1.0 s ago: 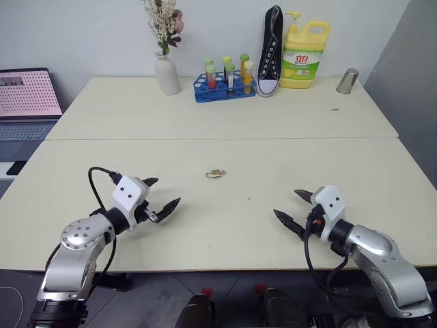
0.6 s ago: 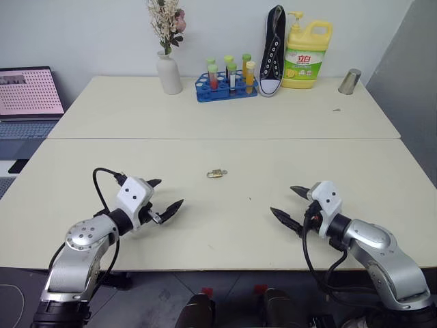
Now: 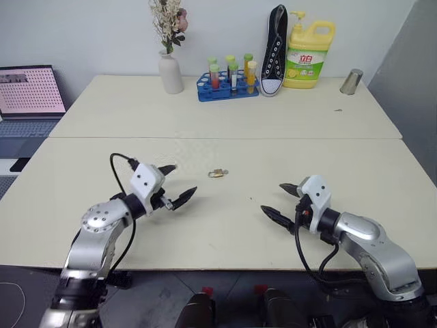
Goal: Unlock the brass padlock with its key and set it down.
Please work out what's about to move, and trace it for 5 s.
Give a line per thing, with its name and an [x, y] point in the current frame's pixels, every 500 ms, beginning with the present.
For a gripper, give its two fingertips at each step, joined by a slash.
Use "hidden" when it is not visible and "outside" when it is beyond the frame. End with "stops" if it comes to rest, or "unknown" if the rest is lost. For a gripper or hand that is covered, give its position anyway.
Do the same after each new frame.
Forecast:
brass padlock: [216, 174] [214, 174] [214, 174] [214, 177] [223, 186] [225, 190] [226, 192] [227, 194] stops
small metal key: [225, 172] [224, 172] [224, 172] [224, 177] [235, 187] [237, 191] [238, 193] [239, 195] [238, 195] hidden hidden
left gripper: [176, 166]/[197, 187] [204, 159]/[217, 180] [214, 162]/[223, 180] [219, 173]/[222, 182] [231, 180]/[229, 191] [232, 183]/[231, 194] [234, 186]/[232, 197] [235, 188]/[233, 199] stops
right gripper: [279, 184]/[260, 206] [271, 184]/[250, 203] [271, 185]/[250, 205] [271, 184]/[251, 205] [264, 190]/[248, 218] [249, 185]/[235, 210] [241, 187]/[231, 204] [238, 193]/[234, 200] [235, 194]/[235, 196] [237, 190]/[233, 198] [238, 187]/[232, 200]

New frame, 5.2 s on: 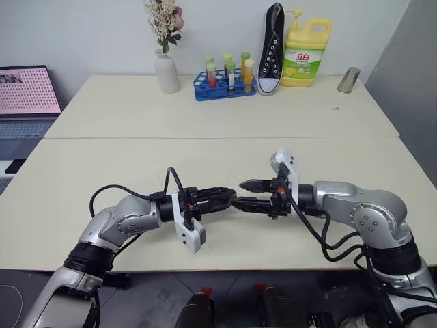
left gripper: [236, 191]/[234, 202] [236, 190]/[234, 203] [237, 188]/[235, 205] [236, 184]/[235, 211] [229, 181]/[228, 192] [228, 183]/[226, 187] [232, 192]/[231, 196] [233, 194]/[234, 197] [232, 192]/[234, 195] [216, 205]/[217, 215] [200, 203]/[206, 234]
right gripper: [239, 185]/[231, 201] [233, 188]/[228, 200] [229, 191]/[226, 199] [227, 193]/[226, 197] [236, 192]/[233, 198] [241, 193]/[237, 199] [240, 193]/[236, 200] [240, 194]/[236, 200] [239, 194]/[235, 201] [239, 198]/[235, 205] [240, 204]/[234, 211]

